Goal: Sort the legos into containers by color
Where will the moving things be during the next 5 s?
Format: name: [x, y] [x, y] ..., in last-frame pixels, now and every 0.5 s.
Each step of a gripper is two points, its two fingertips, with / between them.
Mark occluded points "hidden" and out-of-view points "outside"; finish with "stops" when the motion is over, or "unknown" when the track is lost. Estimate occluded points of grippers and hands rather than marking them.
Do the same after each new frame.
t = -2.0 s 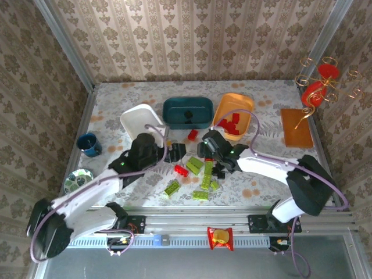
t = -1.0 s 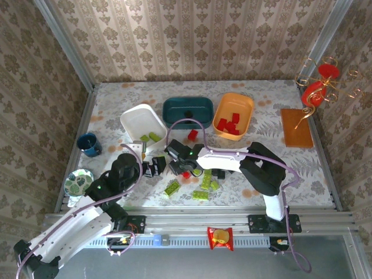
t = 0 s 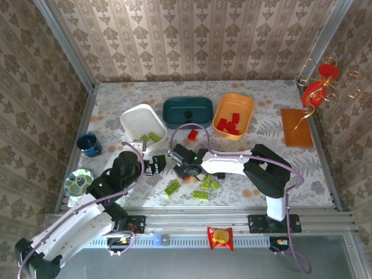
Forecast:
long red lego brick: [185, 175] hidden [230, 120] hidden [226, 119] stops
robot's left gripper: [144, 154]/[162, 155] [142, 153]/[162, 154] [141, 153]/[161, 153] [158, 157]/[174, 161] [187, 165]/[199, 174] [187, 167]/[196, 176] [192, 170]/[197, 176] [189, 164]/[193, 169] [149, 133]/[155, 134] [135, 130]/[145, 127] [125, 122]/[144, 115]
robot's right gripper: [180, 171]/[184, 168] [216, 122]/[221, 122] [227, 108]/[239, 110] [216, 117]/[230, 118] [224, 137]/[239, 139] [228, 134]/[243, 137] [230, 133]/[245, 136] [230, 133]/[246, 136] [230, 133]/[245, 136] [213, 148]/[233, 149] [170, 181]/[188, 170]

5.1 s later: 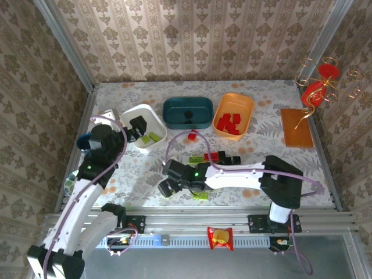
robot's left gripper: [122, 123]/[141, 117] [122, 133]/[140, 127] [123, 137]/[142, 131] [124, 140]/[142, 134] [122, 140]/[141, 135] [131, 139]/[148, 135] [156, 150]/[172, 150] stops
robot's right gripper: [165, 186]/[182, 174] [166, 192]/[180, 180] [169, 190]/[178, 182] [163, 154]/[174, 149] [143, 128]/[156, 123] [159, 126]/[175, 122] [223, 149]/[237, 150] [236, 155]/[247, 158] [233, 155]/[245, 158] [236, 161]/[246, 163] [233, 151]/[240, 152]

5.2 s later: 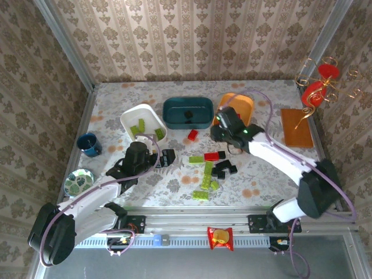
long red lego brick: [211, 156] [211, 156] [211, 156] [211, 156] [211, 156] [212, 155] [212, 153] [213, 151] [218, 132] [226, 111] [225, 116]
robot's left gripper: [156, 151]/[173, 151] [156, 154]/[172, 154] [160, 150]/[177, 152] [186, 149]/[199, 155] [204, 152]/[216, 161] [206, 152]/[215, 160] [208, 152]/[214, 157] [208, 153]/[213, 157] [212, 136]/[217, 139] [225, 116]/[232, 120] [210, 109]/[224, 115]
robot's right gripper: [215, 132]/[221, 132] [190, 109]/[199, 109] [193, 112]/[209, 112] [221, 146]/[236, 148] [233, 152]/[249, 155] [237, 153]/[253, 157] [238, 153]/[254, 157] [238, 153]/[254, 157] [239, 153]/[255, 157] [239, 154]/[256, 158] [228, 161]/[244, 163]

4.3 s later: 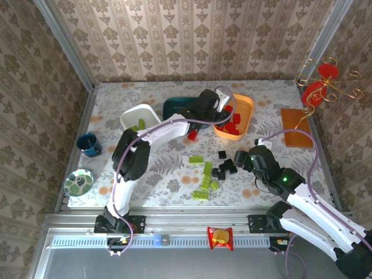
long red lego brick: [226, 109] [225, 114] [224, 118] [224, 119] hidden hidden hidden [224, 119] stops
black lego brick: [222, 155] hidden hidden hidden hidden hidden hidden [196, 110] stops
robot's left gripper: [225, 113]/[230, 116] [220, 113]/[232, 118] [189, 130]/[204, 135] [160, 147]/[178, 151] [157, 151]/[176, 154] [158, 154]/[176, 157] [159, 155]/[176, 159] [160, 157]/[178, 160] stops
robot's right gripper: [239, 154]/[255, 157] [235, 157]/[251, 160] [220, 157]/[236, 158] [217, 155]/[227, 154] [208, 141]/[214, 141] [191, 108]/[198, 108] [189, 109]/[205, 108] [216, 158]/[231, 158] [224, 161]/[238, 162] [223, 163]/[234, 162] [226, 162]/[232, 162]

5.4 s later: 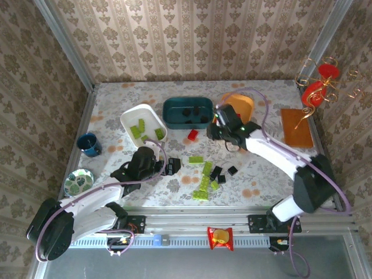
black lego brick: [233, 171] [233, 171] [233, 171] hidden hidden hidden hidden hidden [202, 113] stops
robot's left gripper: [161, 158]/[179, 160] [159, 157]/[176, 160] [159, 159]/[176, 161] [161, 159]/[178, 161] [161, 158]/[178, 160] [161, 158]/[178, 160] [160, 158]/[178, 160] [152, 151]/[171, 153] [169, 148]/[186, 153] [186, 151]/[202, 158] [190, 156]/[204, 165]
robot's right gripper: [210, 131]/[217, 131] [190, 109]/[203, 109] [207, 132]/[222, 132] [228, 162]/[243, 164] [228, 169]/[239, 171] [231, 169]/[239, 170] [204, 127]/[212, 127] [191, 107]/[204, 108] [199, 116]/[214, 116] [222, 136]/[239, 138] [231, 138]/[248, 141]

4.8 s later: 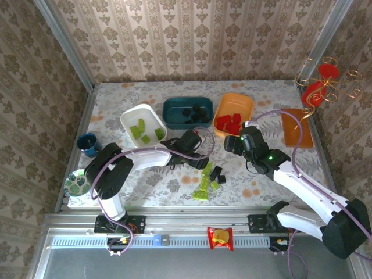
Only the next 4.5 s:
green lego brick: hidden [198, 158] [197, 152] [191, 146] hidden hidden [149, 131] stops
green lego brick: [207, 169] [206, 167] [209, 169] [209, 169] [209, 169] [209, 169] [209, 169] [210, 169] [191, 161] [189, 159]
robot's left gripper: [190, 153]/[204, 161] [189, 156]/[201, 164] [195, 157]/[200, 160] [168, 137]/[174, 138] [137, 129]/[148, 127] [168, 132]/[183, 134] [189, 167]/[201, 174] [198, 164]/[208, 170] [180, 159]/[188, 163] [182, 160]/[194, 166]
robot's right gripper: [229, 139]/[246, 141] [231, 138]/[248, 141] [233, 137]/[250, 140] [233, 139]/[250, 142] [231, 141]/[248, 144] [225, 159]/[242, 160] [227, 166]/[243, 167] stops

